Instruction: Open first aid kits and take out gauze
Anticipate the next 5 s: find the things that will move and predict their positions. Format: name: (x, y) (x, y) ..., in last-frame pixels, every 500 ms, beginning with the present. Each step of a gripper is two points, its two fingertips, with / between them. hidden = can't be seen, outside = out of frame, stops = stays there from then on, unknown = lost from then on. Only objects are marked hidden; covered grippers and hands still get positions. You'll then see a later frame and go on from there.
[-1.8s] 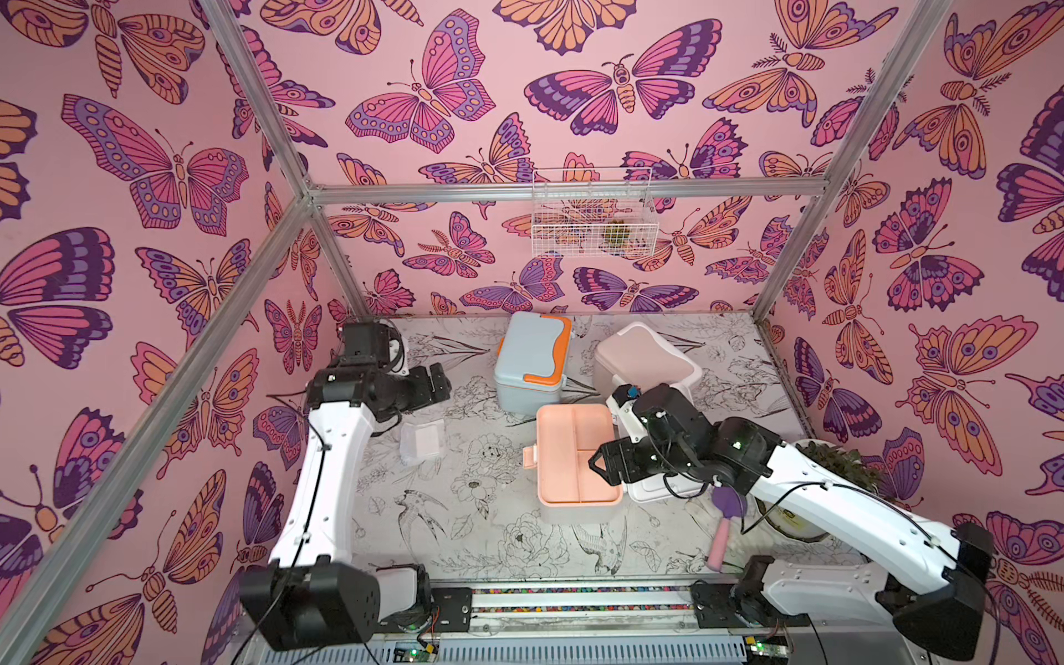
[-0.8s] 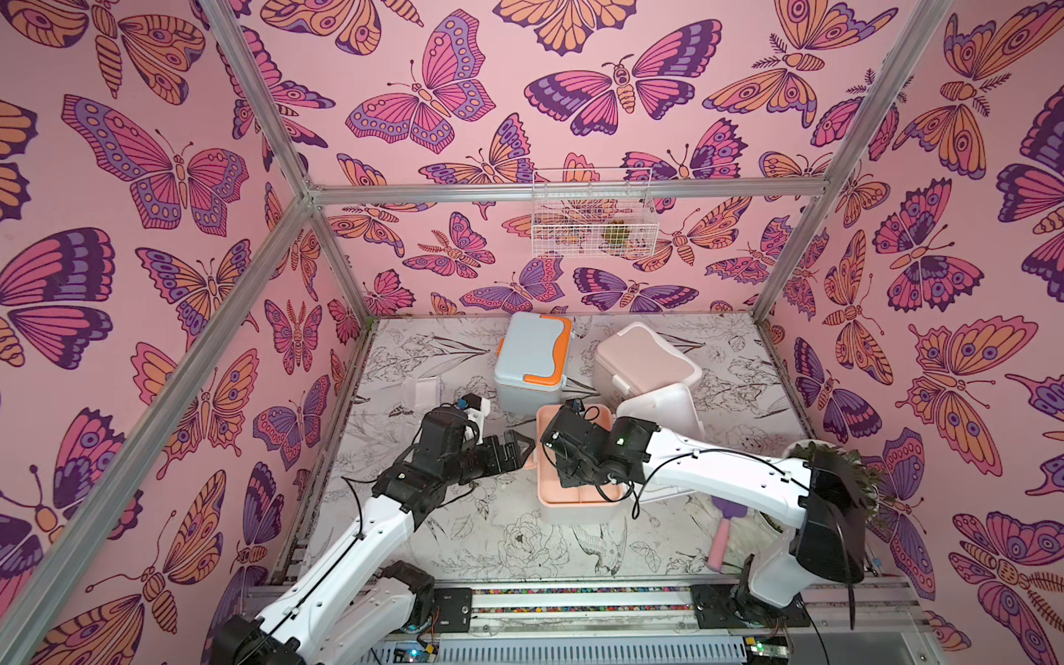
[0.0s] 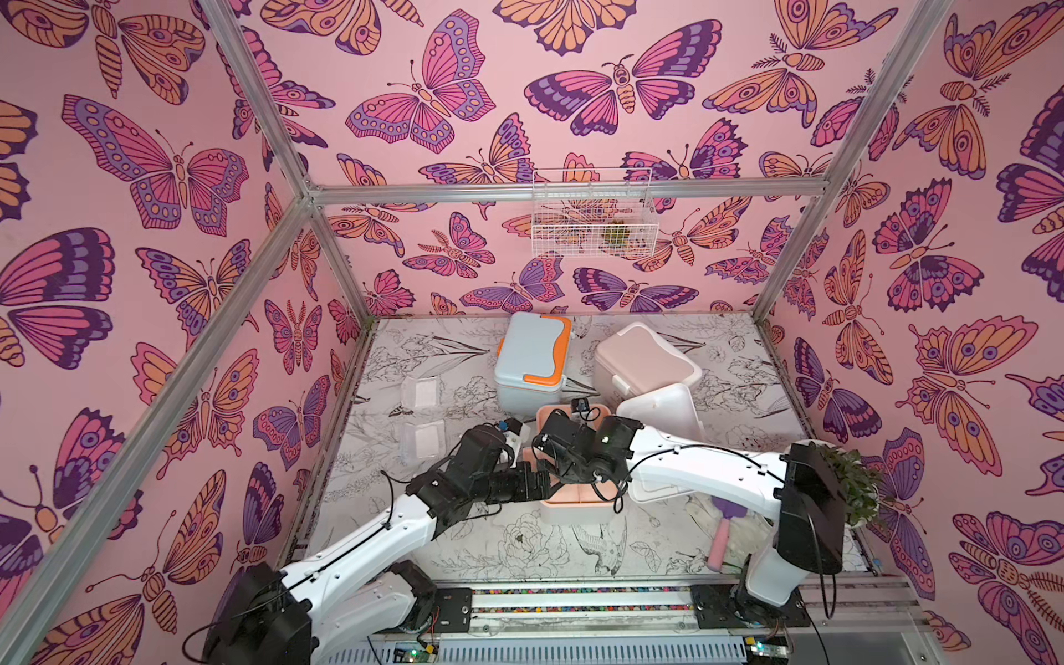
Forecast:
peach divided inner tray: (577, 454) (578, 454) (577, 452) (575, 451) (580, 444) (599, 435) (611, 430) (614, 429) (618, 427) (591, 434) (578, 438)
robot's left gripper: (535, 483)/(566, 478) (540, 484)/(569, 481) (536, 480)/(546, 479) (533, 487)/(537, 487) (530, 491)/(535, 490) (513, 481)/(529, 480) (489, 475)/(524, 476) (486, 467)/(524, 465) stops
robot's right gripper: (572, 463)/(583, 463) (576, 461)/(582, 461) (574, 459)/(575, 459) (575, 457)/(575, 457) (577, 450)/(578, 450) (593, 440)/(594, 440) (642, 432)/(642, 432) (663, 430)/(664, 429) (621, 430)/(622, 430) (596, 439)/(597, 438) (573, 440)/(574, 440)

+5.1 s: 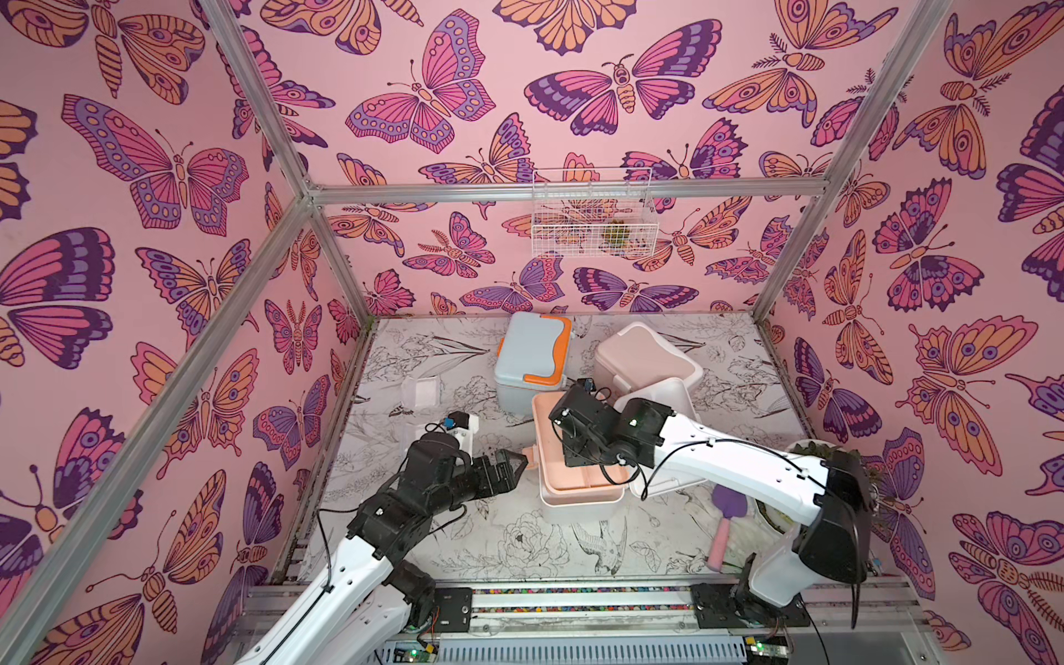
white first aid box with peach handle: (612, 457) (612, 457) (612, 457) (613, 458) (616, 460) (615, 458) (612, 456) (606, 454) (588, 456) (580, 459) (579, 463)
robot's left gripper: (491, 467)/(525, 459) (487, 466)/(521, 457) (486, 469)/(520, 459) (488, 468)/(522, 458) (499, 476)/(531, 466) (522, 488)/(553, 479) (535, 487)/(566, 479) (536, 485)/(566, 478) (511, 482)/(542, 476) (475, 481)/(507, 466) (492, 459)/(515, 440)
robot's right gripper: (576, 445)/(576, 445) (580, 448)/(580, 448) (574, 458)/(575, 458) (560, 455)/(581, 455) (605, 413)/(653, 416) (677, 418)/(723, 434) (650, 425)/(686, 440) (628, 422)/(658, 433) (576, 440)/(607, 440) (554, 448)/(590, 443) (582, 439)/(619, 430)

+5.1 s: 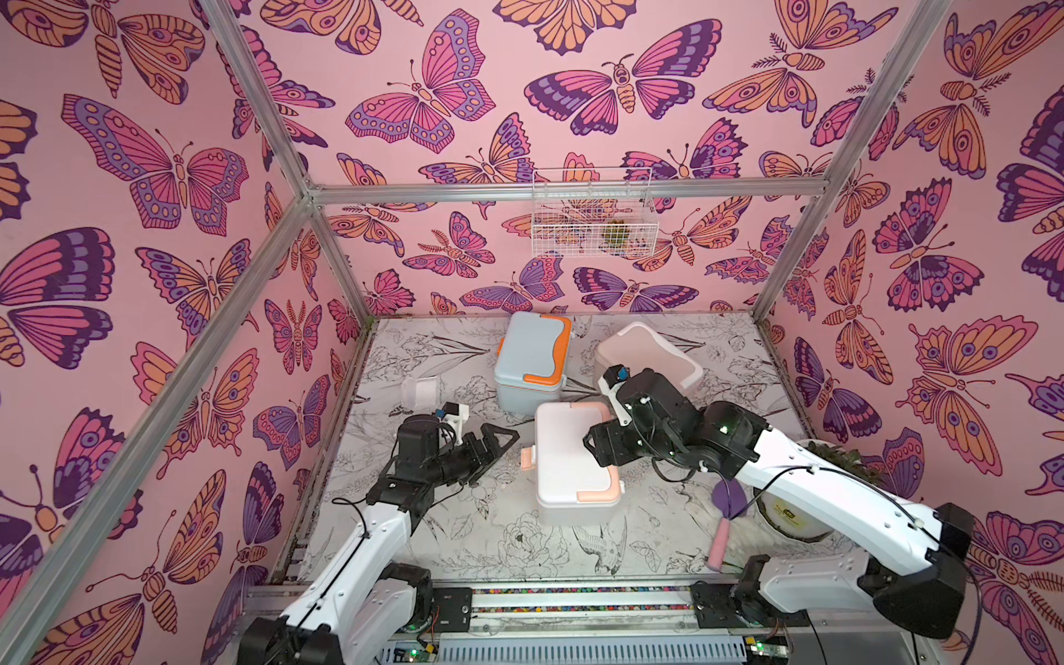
robot's left gripper: (497, 456)/(517, 435) (525, 450)/(539, 427) (534, 458)/(538, 437) (528, 453)/(531, 434) (507, 453)/(521, 440) (516, 462)/(527, 460) (521, 452)/(539, 450) (528, 453)/(543, 452) (522, 457)/(541, 455) (523, 455)/(553, 452) (527, 458)/(556, 454)
robot's right gripper: (583, 439)/(617, 430) (557, 446)/(571, 439) (555, 445)/(569, 439) (560, 447)/(574, 441) (566, 450)/(581, 444) (599, 449)/(631, 441) (585, 452)/(616, 444) (584, 450)/(615, 443) (582, 446)/(612, 439) stops

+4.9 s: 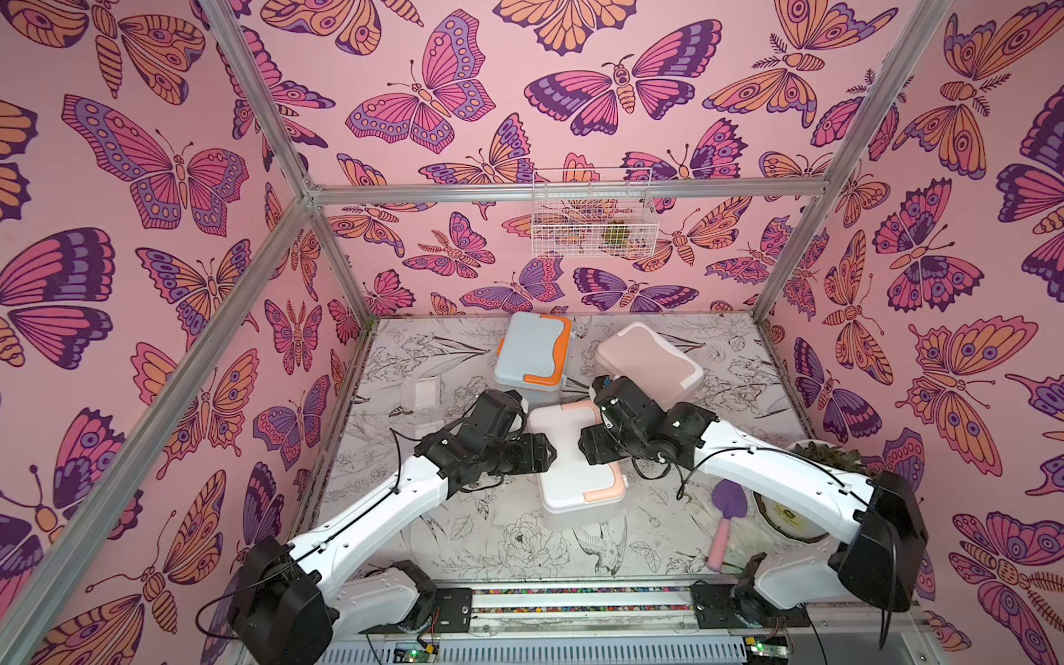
white first aid box with peach handle: (577, 462) (577, 462) (577, 462) (577, 462) (577, 462) (577, 462) (577, 462) (577, 462) (604, 462) (638, 450) (664, 432)
pink first aid box with white handle: (645, 372) (645, 372) (645, 372) (645, 372) (645, 372) (642, 372) (625, 364) (605, 354) (590, 354) stops
robot's left gripper: (527, 458)/(556, 454) (530, 459)/(558, 454) (510, 457)/(544, 447) (497, 467)/(533, 457) (517, 472)/(552, 463) (523, 467)/(559, 460) (523, 467)/(559, 460) (529, 472)/(564, 466) (556, 469)/(593, 467) (597, 446)/(633, 446) (623, 420)/(658, 419)
robot's right gripper: (578, 445)/(607, 438) (579, 445)/(606, 439) (586, 461)/(625, 453) (606, 472)/(646, 463) (635, 433)/(672, 435) (669, 369)/(703, 390) (583, 386)/(611, 401) (635, 338)/(665, 354) (609, 339)/(634, 350) (657, 369)/(694, 378) (670, 440)/(706, 444)

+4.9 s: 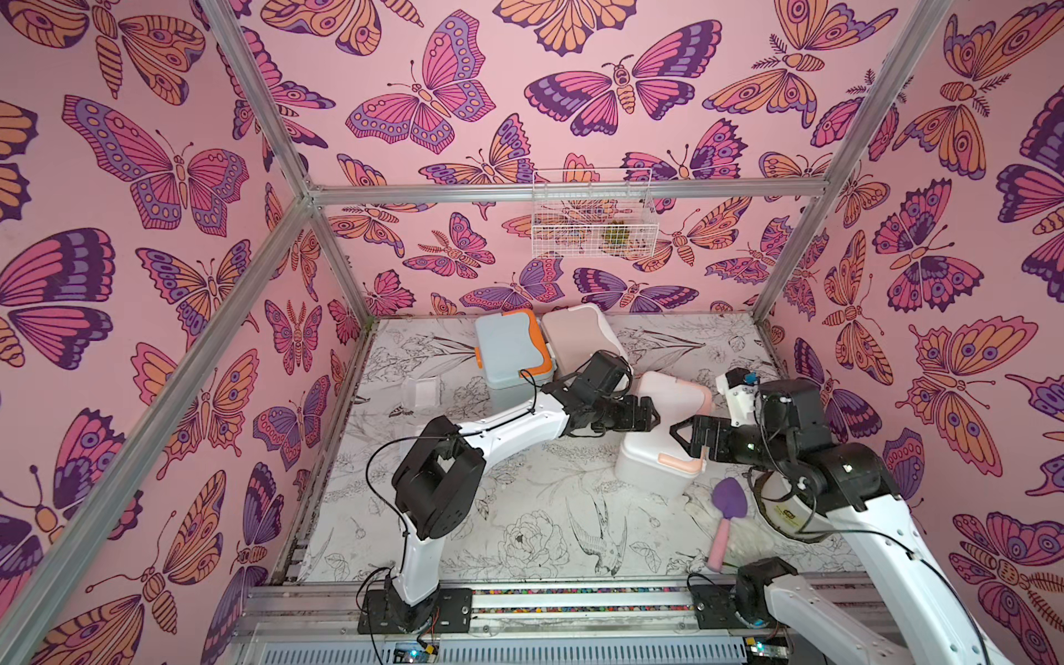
white first aid box with peach handle: (663, 432) (665, 429) (675, 410) (693, 379) stops
pink first aid box with white handle: (585, 354) (585, 354) (585, 354) (585, 354) (585, 354) (579, 354) (581, 355) (592, 357) (595, 377) (594, 377) (598, 404)
robot's left gripper: (626, 422)/(661, 421) (578, 405)/(614, 403) (534, 409)/(570, 404) (538, 408)/(573, 402) (552, 386)/(583, 374) (533, 379)/(558, 361) (556, 372)/(582, 358) (566, 379)/(594, 366) (560, 390)/(591, 379) (563, 384)/(592, 373) (566, 416)/(599, 408)
robot's right gripper: (673, 428)/(711, 435) (612, 492)/(646, 485) (601, 437)/(639, 445) (669, 400)/(701, 422) (626, 352)/(658, 367) (596, 339)/(626, 347) (589, 339)/(616, 347) (598, 351)/(624, 359) (599, 376)/(631, 383) (596, 367)/(625, 374) (600, 405)/(633, 408)

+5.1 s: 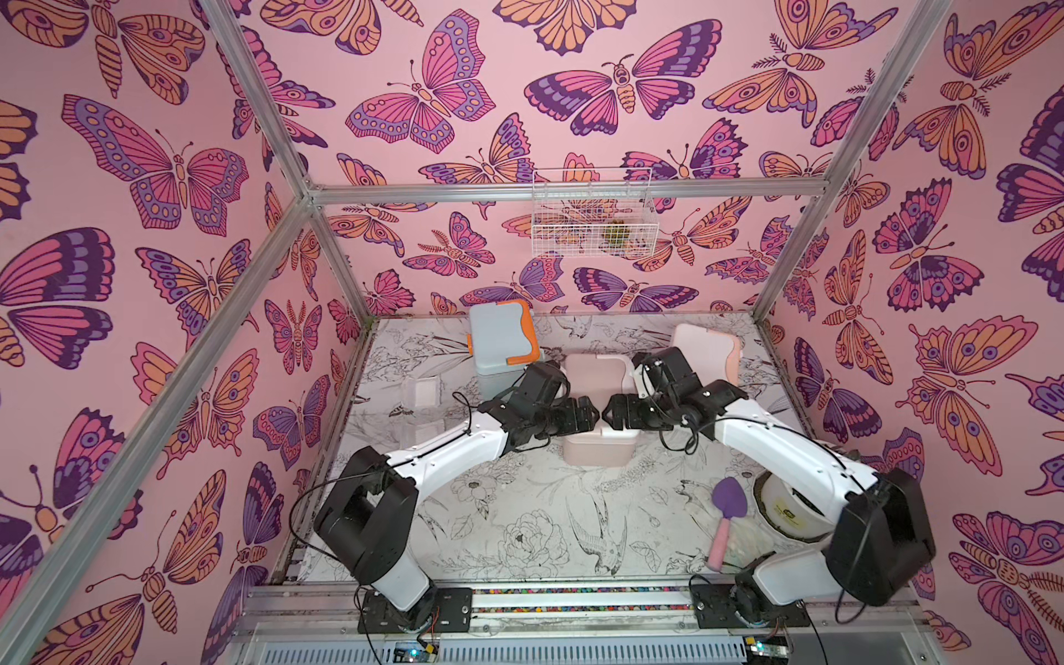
pink first aid box with white handle: (598, 409) (621, 445) (634, 456) (645, 459) stops
robot's left gripper: (568, 424)/(601, 417) (588, 464)/(623, 462) (586, 470)/(618, 466) (600, 484)/(630, 483) (583, 442)/(599, 431) (602, 442)/(609, 429) (603, 454)/(610, 442) (603, 453)/(610, 442) (601, 447)/(606, 437) (595, 462)/(609, 448) (605, 459)/(615, 447)
robot's right gripper: (603, 416)/(635, 418) (624, 468)/(665, 470) (642, 465)/(687, 462) (628, 452)/(671, 448) (627, 439)/(642, 437) (624, 436)/(638, 434) (621, 435)/(636, 432) (619, 434)/(634, 432) (616, 433)/(631, 431) stops

